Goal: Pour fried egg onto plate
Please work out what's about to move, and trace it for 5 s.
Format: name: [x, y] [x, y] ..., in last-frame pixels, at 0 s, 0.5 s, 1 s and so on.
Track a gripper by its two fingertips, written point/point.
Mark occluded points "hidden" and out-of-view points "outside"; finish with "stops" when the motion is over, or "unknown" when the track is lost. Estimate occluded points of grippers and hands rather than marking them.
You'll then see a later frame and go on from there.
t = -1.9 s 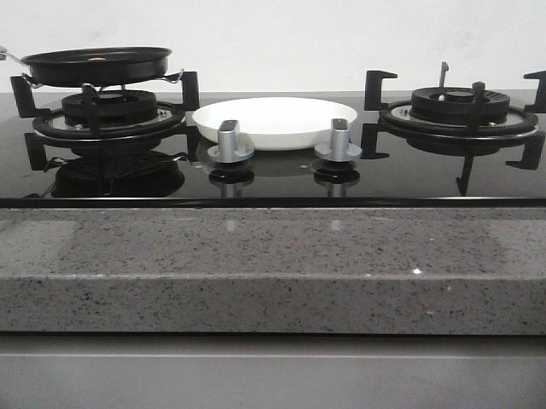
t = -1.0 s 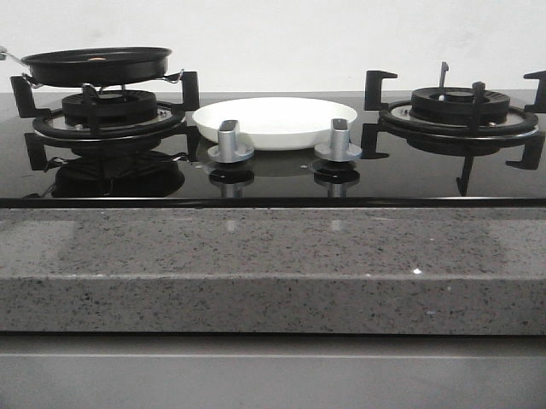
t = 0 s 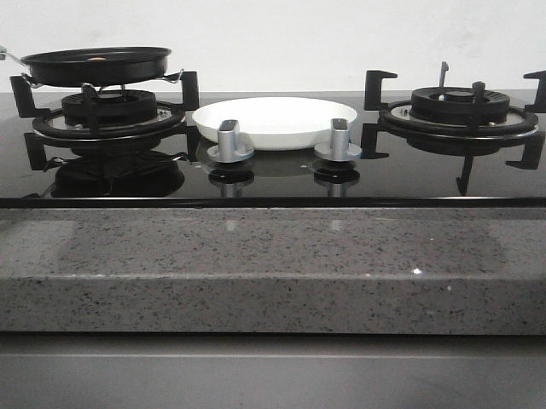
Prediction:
white plate: [275, 123] [275, 123] [275, 123] [275, 123] [275, 123] [275, 123] [275, 123] [275, 123] [274, 123] [274, 116] [284, 85]
robot's right gripper: outside outside outside outside outside [388, 42]/[420, 46] [368, 91]/[388, 94] [351, 104]/[368, 108] [349, 116]/[365, 121] [351, 113]/[353, 114] [366, 10]/[369, 11]

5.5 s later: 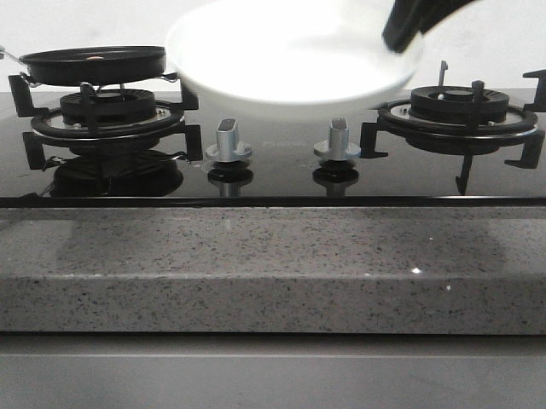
white plate: [293, 55] [287, 98] [283, 124] stops
black frying pan: [96, 66] [96, 66] [96, 66] [96, 66] [96, 66] [96, 66] [96, 66] [96, 66] [104, 48] hidden [209, 0]
robot's right gripper: [403, 34]/[406, 35] [386, 93]/[389, 94] [385, 99]/[387, 100] stops

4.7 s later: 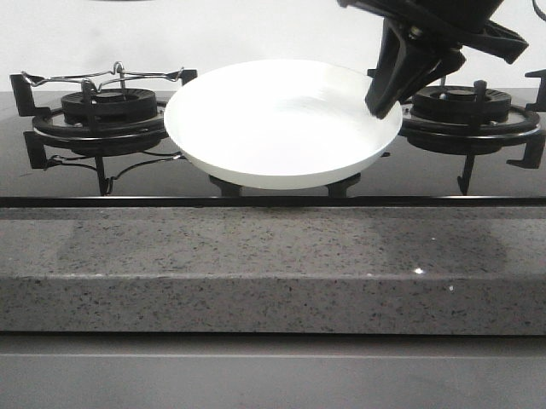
black frying pan: hidden [209, 0] [223, 2] [237, 4] [237, 10] [197, 8] [119, 22] [94, 61] [99, 66] stops
fried egg: hidden hidden hidden hidden [252, 13] [260, 138] stops

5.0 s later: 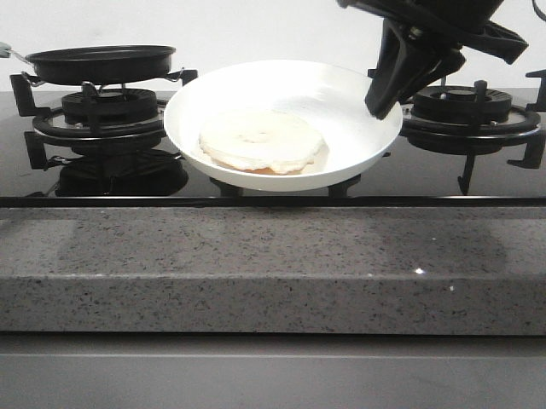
white plate: [283, 125] [283, 125] [283, 125] [277, 93] [269, 48] [269, 46] [277, 85] [284, 120] stops
fried egg: [261, 141] [261, 141] [261, 141] [255, 106] [246, 56] [246, 51] [253, 89] [258, 122] stops
robot's right gripper: [384, 99]/[386, 100] [384, 99]/[386, 100] [384, 99]/[386, 100] [384, 99]/[386, 100] [376, 61]/[379, 61] [347, 43]/[349, 44] [362, 87]/[373, 91] [369, 19]/[394, 27] outside outside outside

